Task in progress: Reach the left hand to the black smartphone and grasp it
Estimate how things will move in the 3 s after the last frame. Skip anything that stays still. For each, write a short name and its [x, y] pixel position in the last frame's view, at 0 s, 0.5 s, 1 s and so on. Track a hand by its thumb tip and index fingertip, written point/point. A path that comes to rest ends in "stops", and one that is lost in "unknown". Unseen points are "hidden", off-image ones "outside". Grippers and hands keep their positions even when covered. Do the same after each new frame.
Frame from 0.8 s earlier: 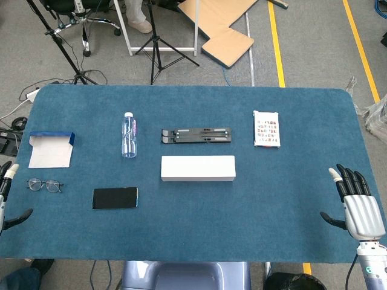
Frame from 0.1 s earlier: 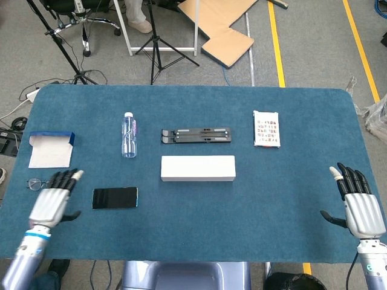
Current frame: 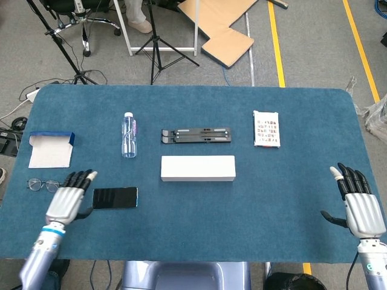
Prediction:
black smartphone with light blue back: [115, 198] [115, 198] [116, 197] [116, 196] [117, 199] [117, 196] [114, 178]
left robot hand: [92, 208]/[96, 173] [105, 210]/[111, 177] [111, 209]/[118, 179] [112, 206]/[120, 182] [109, 206]/[121, 191] [109, 199]/[121, 187] [111, 175]/[119, 159]

